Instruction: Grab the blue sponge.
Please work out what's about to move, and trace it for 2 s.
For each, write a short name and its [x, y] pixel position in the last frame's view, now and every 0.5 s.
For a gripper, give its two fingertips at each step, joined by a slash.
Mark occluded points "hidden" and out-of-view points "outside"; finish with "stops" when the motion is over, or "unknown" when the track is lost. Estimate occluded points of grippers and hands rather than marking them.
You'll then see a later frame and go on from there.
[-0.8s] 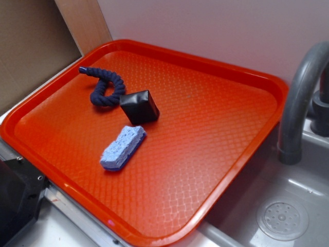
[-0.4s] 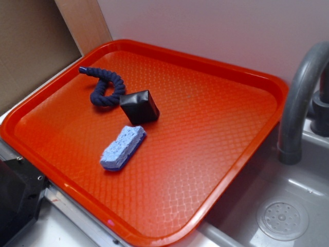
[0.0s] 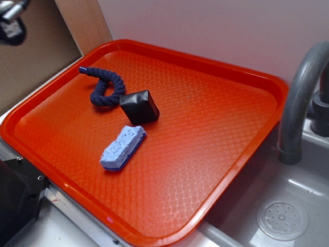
blue sponge: [123, 148] [123, 148] [123, 148] [133, 150] [125, 153]
robot's right gripper: outside/[16, 34] [45, 78]/[85, 67] [101, 123]/[140, 124] [126, 139]/[162, 145] [122, 142]/[148, 148]

